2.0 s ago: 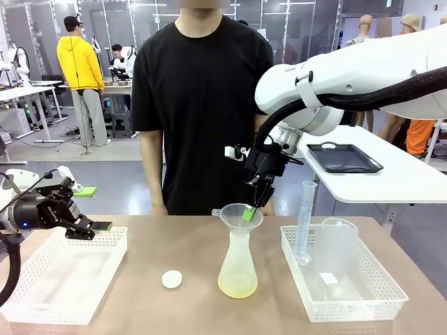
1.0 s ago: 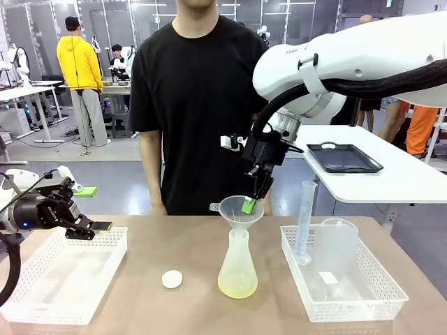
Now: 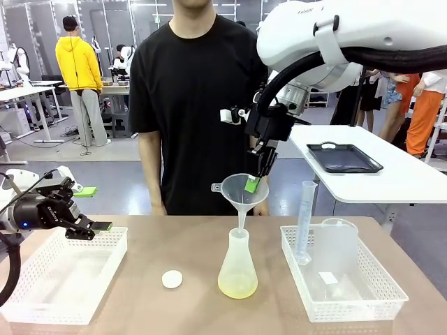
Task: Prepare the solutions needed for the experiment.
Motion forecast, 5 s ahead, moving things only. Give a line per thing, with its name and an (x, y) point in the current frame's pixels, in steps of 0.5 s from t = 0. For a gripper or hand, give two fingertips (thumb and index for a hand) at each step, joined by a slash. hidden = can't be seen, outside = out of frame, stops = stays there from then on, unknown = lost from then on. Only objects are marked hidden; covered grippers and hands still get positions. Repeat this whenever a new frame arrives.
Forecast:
clear plastic funnel: (244, 195) (248, 191) (295, 191) (350, 207) (368, 218) (356, 228) (345, 239) (340, 246) (336, 258) (336, 278) (337, 291)
conical flask with yellow liquid: (238, 268) (238, 268) (238, 268) (238, 268) (236, 264) (227, 246) (223, 229) (228, 213) (227, 203) (219, 203) (213, 202)
white screw cap: (172, 279) (172, 279) (172, 279) (172, 279) (172, 279) (172, 279) (177, 265) (190, 228) (213, 166) (212, 169) (211, 170)
hand on the left: (168, 222)/(162, 231) (168, 222)/(162, 231) (168, 222)/(162, 231) (167, 221)/(161, 230) (166, 221)/(161, 230) (166, 221)/(161, 230) (171, 204)/(167, 215) (191, 197)/(184, 213) (210, 162)/(215, 173) (211, 165)/(215, 175) (215, 159)/(211, 170)
hand on the right: (254, 217)/(261, 226) (251, 215)/(257, 224) (243, 211)/(249, 220) (236, 223)/(258, 237) (225, 234)/(245, 247) (223, 214)/(231, 228) (221, 196)/(224, 210) (220, 185)/(229, 194) (218, 175)/(225, 184) (213, 174)/(217, 183) (210, 173)/(212, 181)
robot's right gripper: (251, 190)/(250, 190) (253, 185)/(252, 185) (299, 182)/(298, 183) (360, 203)/(359, 203) (375, 210)/(374, 210) (366, 222)/(365, 222) (351, 236)/(350, 236) (346, 239)/(345, 238) (348, 253)/(346, 252) (349, 253)/(337, 250) (349, 254)/(335, 251)

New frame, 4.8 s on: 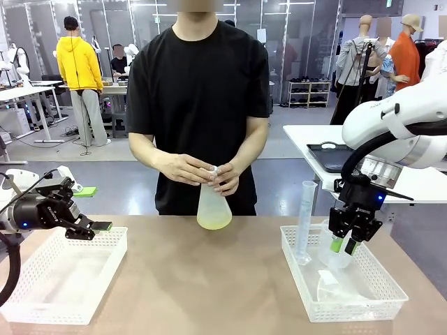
conical flask with yellow liquid: (214, 203) (214, 201) (215, 207) (208, 238) (204, 267) stops
white screw cap: (211, 171) (211, 169) (213, 175) (206, 204) (204, 233) stops
hand on the left: (212, 167)/(215, 176) (218, 154)/(209, 167) (216, 170)/(215, 184) (216, 198)/(202, 213) (211, 220)/(200, 234) (196, 196)/(192, 204) (175, 208)/(171, 217) (155, 221)/(149, 230) (175, 220)/(170, 229) (181, 219)/(176, 229) (186, 218)/(181, 228)
hand on the right: (210, 173)/(212, 182) (210, 173)/(213, 181) (215, 176)/(221, 185) (228, 187)/(240, 200) (255, 202)/(257, 209) (250, 200)/(252, 208) (248, 200)/(250, 208) (246, 200)/(247, 207) (254, 209)/(254, 214) (257, 209)/(258, 214) (261, 207)/(261, 212)
robot's left gripper: (97, 193)/(111, 224) (97, 193)/(111, 224) (97, 193)/(111, 224) (97, 193)/(111, 224) (97, 193)/(111, 225) (97, 193)/(111, 225) (97, 193)/(111, 225) (97, 193)/(111, 225) (97, 193)/(111, 225) (104, 194)/(117, 222) (137, 213)/(143, 215)
robot's right gripper: (349, 254)/(335, 251) (349, 254)/(335, 251) (349, 254)/(335, 251) (346, 235)/(332, 230) (337, 214)/(323, 200) (341, 210)/(335, 184) (334, 211)/(333, 183) stops

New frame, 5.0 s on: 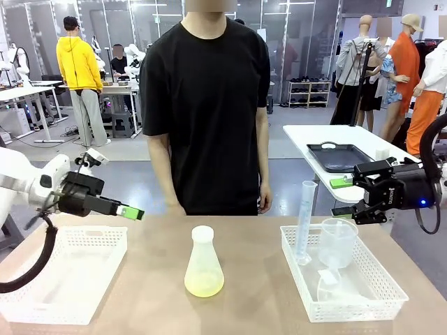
clear plastic funnel: (337, 291) (337, 291) (337, 291) (337, 251) (339, 203) (342, 166) (344, 154) stops
white perforated basket: (339, 274) (339, 274) (339, 274) (337, 238) (337, 194) (339, 159) (341, 149) (343, 152) stops
clear graduated cylinder: (305, 223) (305, 223) (305, 223) (309, 195) (315, 161) (322, 135) (328, 128) stops
clear plastic beaker: (337, 243) (337, 243) (337, 243) (337, 213) (338, 177) (340, 149) (343, 140) (345, 144) stops
hand on the left: (186, 218)/(181, 228) (278, 230)/(278, 241) (337, 275)/(333, 290) (341, 256)/(334, 272) (337, 203)/(332, 216) (342, 164)/(338, 175) (348, 152)/(344, 162) (345, 166)/(342, 176) (341, 175)/(338, 183) (341, 176)/(338, 184) (347, 169)/(345, 176)
hand on the right: (261, 207)/(261, 212) (276, 199)/(276, 206) (295, 213)/(302, 220) (305, 198)/(318, 207) (309, 165)/(321, 174) (315, 140)/(322, 147) (320, 132)/(324, 137) outside outside outside outside
robot's left gripper: (137, 213)/(143, 215) (150, 231)/(152, 215) (148, 230)/(150, 214) (152, 227)/(158, 207) (153, 243)/(170, 220) (153, 242)/(169, 218) (171, 240)/(187, 218) (176, 250)/(200, 232) (183, 252)/(207, 235) (195, 254)/(218, 236) (200, 260)/(223, 243)

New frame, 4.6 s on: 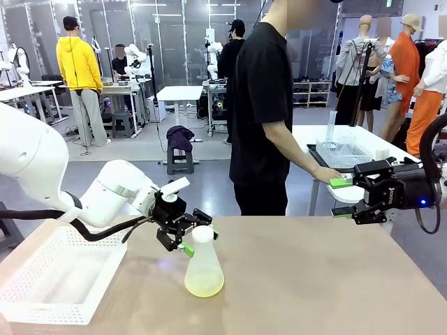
conical flask with yellow liquid: (204, 267) (204, 267) (204, 267) (204, 267) (204, 267) (203, 267) (181, 248) (155, 224) (118, 202) (78, 212) (57, 231)
white screw cap: (203, 234) (203, 234) (203, 234) (204, 235) (203, 235) (202, 234) (180, 215) (154, 191) (113, 170) (66, 180) (38, 200)
hand on the left: (342, 176)/(338, 184) (348, 167)/(347, 174) (354, 159)/(355, 164) (359, 154)/(361, 158) stops
robot's left gripper: (196, 255)/(219, 237) (201, 261)/(224, 243) (202, 258)/(227, 241) (207, 260)/(228, 246) (215, 258)/(224, 252) (216, 254)/(222, 250) (214, 248)/(220, 244) (186, 216)/(193, 212) (134, 187)/(140, 183) (84, 189)/(90, 184) (61, 208)/(66, 202)

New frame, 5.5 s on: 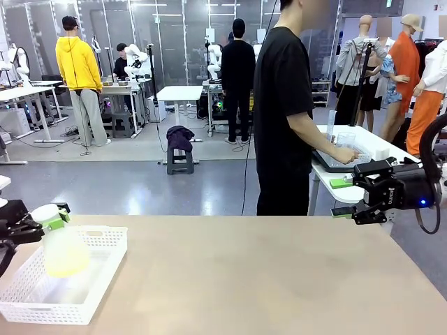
conical flask with yellow liquid: (62, 245) (71, 257) (73, 260) stops
white screw cap: (45, 214) (59, 225) (64, 230) stops
robot's left gripper: (66, 223)/(71, 217) (78, 235)/(82, 230) (82, 242)/(87, 236) (72, 252)/(88, 234) (70, 254)/(86, 235) (70, 254)/(87, 234) (68, 254)/(84, 234) (43, 253)/(61, 231) (4, 244)/(22, 220) outside/(15, 217) outside/(12, 226)

